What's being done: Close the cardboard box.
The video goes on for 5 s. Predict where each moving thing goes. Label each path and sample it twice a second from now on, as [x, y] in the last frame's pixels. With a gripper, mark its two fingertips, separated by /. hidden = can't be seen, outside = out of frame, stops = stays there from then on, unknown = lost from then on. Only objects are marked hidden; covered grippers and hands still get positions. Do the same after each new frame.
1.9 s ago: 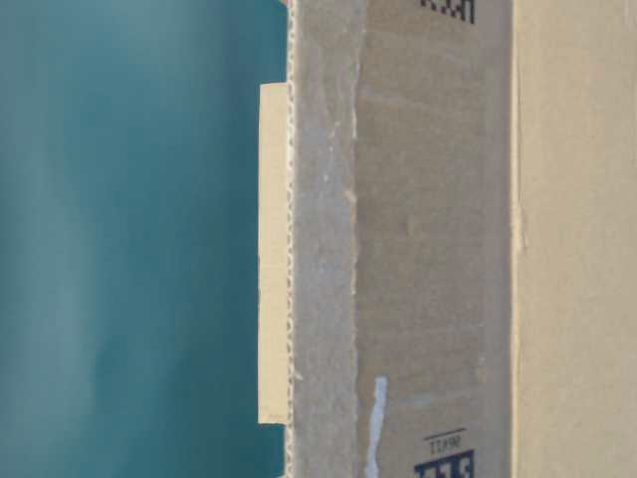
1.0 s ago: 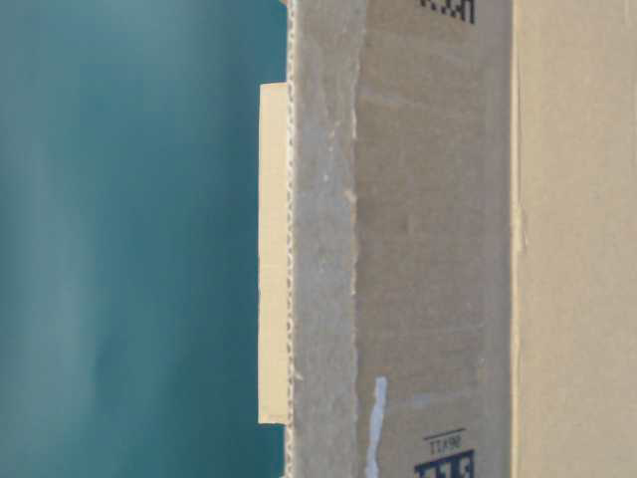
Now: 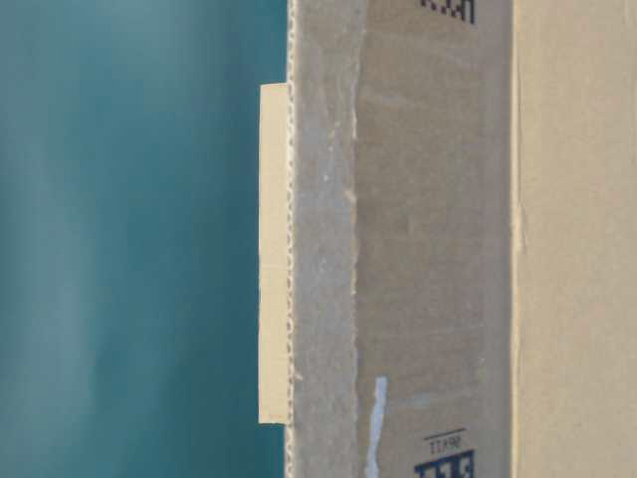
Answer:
cardboard box: [453, 239] [453, 239] [453, 239] [454, 239] [461, 239] [461, 239] [461, 239] [461, 239] [458, 239] [444, 239] [474, 239]
left gripper: outside outside outside [359, 277]/[363, 280] [358, 188]/[362, 191] [384, 181]/[391, 184] [388, 179]/[396, 183] stops
right gripper: outside [324, 88]/[330, 83] [157, 7]/[162, 4] [152, 11]/[157, 8] [150, 14]/[155, 11] [150, 14]/[155, 11] [281, 78]/[288, 72] outside outside outside [368, 45]/[384, 38]

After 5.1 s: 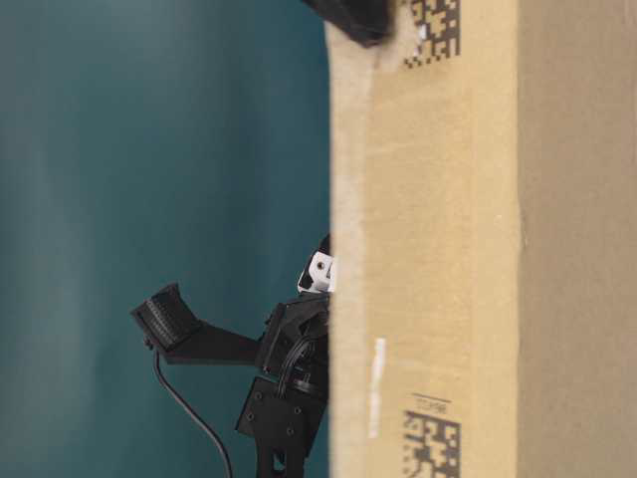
cardboard box: [483, 239] [503, 241] [484, 241] [484, 241] [484, 241] [476, 241] [468, 242] [477, 242] [511, 240] [518, 239] [518, 239]
left gripper: [388, 179]/[396, 183] [387, 179]/[397, 183] [265, 190]/[274, 196] [271, 233]/[275, 240] [320, 254]/[322, 261] [309, 265]/[312, 272] [298, 275]/[302, 283] [317, 298]/[322, 306] [380, 318]/[389, 327] [399, 325]/[410, 334] [381, 332]/[394, 340]
right gripper: [368, 45]/[384, 38] [445, 69]/[460, 62] [445, 71]/[460, 64] [444, 73]/[460, 65] [444, 74]/[460, 66] [443, 75]/[459, 67] [442, 76]/[458, 68] [440, 77]/[456, 69] [437, 81]/[453, 73] [421, 93]/[436, 85] [416, 96]/[430, 88]

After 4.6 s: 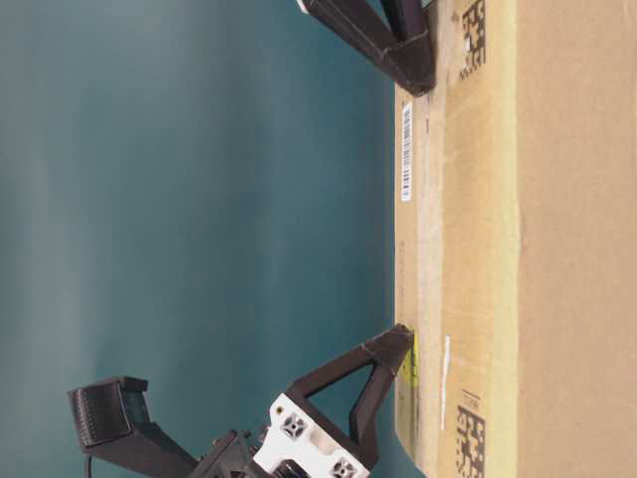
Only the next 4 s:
left gripper: [401, 326]/[412, 335] [376, 334]/[389, 341] [352, 342]/[367, 348] [360, 353]/[376, 359] [390, 366]/[405, 372] [418, 379]/[433, 385] stops

